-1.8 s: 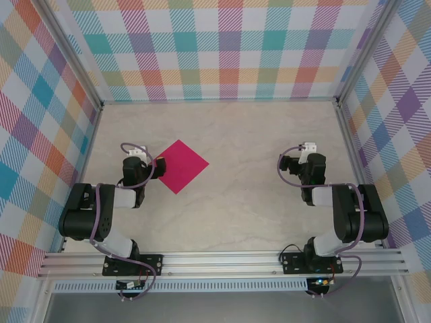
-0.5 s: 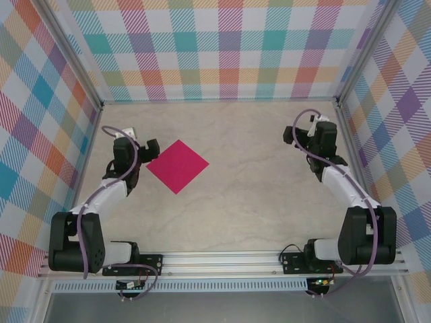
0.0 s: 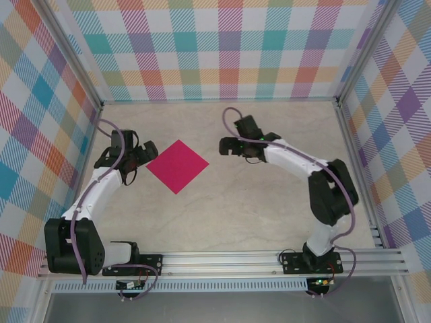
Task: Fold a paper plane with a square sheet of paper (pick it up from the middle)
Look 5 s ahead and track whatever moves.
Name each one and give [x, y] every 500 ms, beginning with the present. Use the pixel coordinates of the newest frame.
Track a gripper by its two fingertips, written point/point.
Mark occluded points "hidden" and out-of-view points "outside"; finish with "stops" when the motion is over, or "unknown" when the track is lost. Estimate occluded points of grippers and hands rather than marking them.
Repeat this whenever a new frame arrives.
red square paper sheet: [178, 166] [178, 166] [183, 165] [212, 175] [228, 181] [228, 181] [228, 181] [228, 181] [230, 181] [220, 175] [216, 175]
robot's left gripper: [129, 160]/[151, 150] [121, 166]/[143, 155] [121, 167]/[144, 156] [122, 166]/[144, 155] [126, 167]/[147, 155] [125, 168]/[147, 156] [126, 168]/[147, 157] [126, 169]/[148, 158] [126, 171]/[148, 160] [136, 173]/[156, 161] [178, 174]/[189, 166]
robot's right gripper: [225, 147]/[247, 148] [197, 157]/[218, 150] [202, 162]/[222, 154] [237, 180]/[258, 171] [235, 177]/[259, 172] [219, 178]/[241, 174] [218, 183]/[240, 178] [218, 183]/[240, 179] [220, 182]/[239, 179] [217, 178]/[223, 178] [214, 173]/[219, 176]

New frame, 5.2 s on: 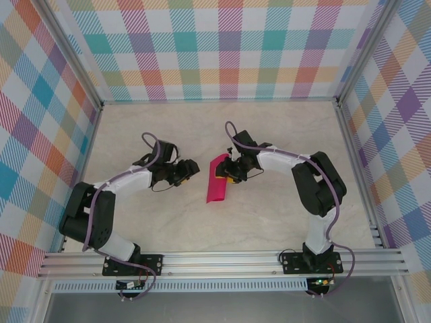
red square paper sheet: [218, 177] [225, 181] [230, 182] stops
robot's left gripper: [189, 177]/[198, 171] [201, 183]/[208, 178] [204, 184]/[211, 180] [208, 181]/[214, 177] [211, 181]/[217, 177] [214, 179]/[219, 176] [216, 179]/[221, 176] [216, 179]/[221, 176] [215, 178]/[220, 176] [218, 180]/[222, 178] [222, 181]/[224, 179]
robot's right gripper: [216, 177]/[223, 180] [224, 180]/[238, 184] [232, 179]/[244, 182] [235, 181]/[245, 183] stops

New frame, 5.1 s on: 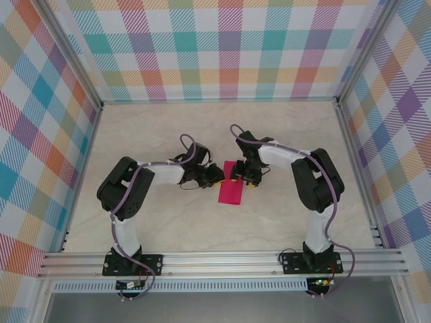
robot's right gripper: [234, 182]/[247, 185] [235, 182]/[247, 186] [233, 180]/[246, 184] [232, 167]/[239, 171] [232, 180]/[234, 181] [234, 182]/[236, 183] [234, 182]/[236, 183] [233, 184]/[235, 184] [233, 184]/[235, 184] [233, 184]/[235, 185] [232, 177]/[235, 178]

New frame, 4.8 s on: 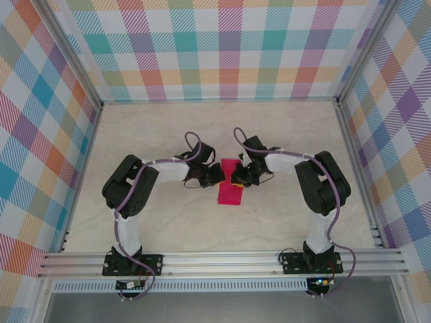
robot's right gripper: [233, 183]/[235, 184] [232, 170]/[234, 171] [236, 169]/[238, 170] [235, 162]/[237, 163] [239, 159]/[240, 160] [238, 170]/[240, 171] [236, 189]/[238, 190] [239, 194]/[241, 195] [231, 190]/[233, 191] [234, 199]/[236, 200] [241, 200]/[243, 201]

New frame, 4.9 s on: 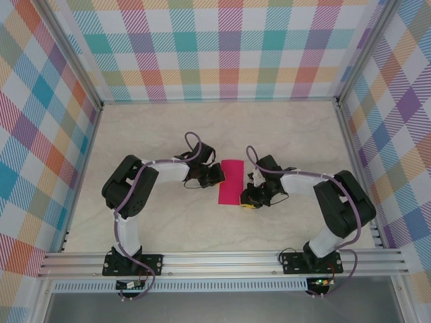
red square paper sheet: [231, 182] [231, 182] [231, 182] [229, 182] [229, 181] [227, 179] [222, 178] stops
robot's left gripper: [223, 182]/[223, 182] [223, 181]/[223, 181] [222, 181]/[223, 181] [219, 181]/[222, 180] [208, 169]/[212, 167] [198, 179]/[202, 177] [196, 184]/[199, 182] [212, 184]/[212, 184] [222, 185]/[223, 185] [225, 189]/[225, 189] [223, 191]/[223, 191]
robot's right gripper: [240, 204]/[242, 205] [232, 184]/[233, 184] [238, 199]/[239, 199] [245, 196]/[248, 197] [240, 196]/[244, 197] [229, 198]/[233, 199] [212, 190]/[216, 192] [222, 177]/[224, 178] [225, 180]/[226, 181] stops

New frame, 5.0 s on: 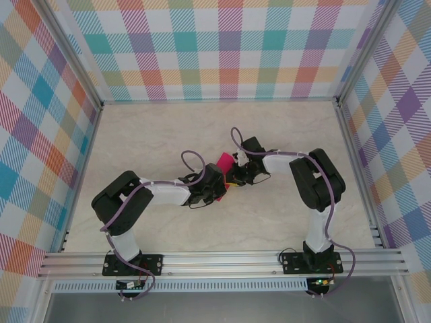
robot's left gripper: [223, 191]/[223, 191] [223, 191]/[223, 191] [223, 192]/[223, 192] [223, 192]/[223, 192] [222, 193]/[222, 192] [227, 181]/[228, 180] [228, 183]/[229, 183] [226, 191]/[227, 191] [223, 200]/[224, 200] [222, 198]/[223, 197] [225, 191]/[226, 191]
robot's right gripper: [226, 182]/[227, 183] [231, 175]/[232, 175] [233, 171]/[234, 172] [239, 160]/[240, 160] [245, 155]/[247, 156] [236, 167]/[237, 168] [230, 169]/[231, 170] stops

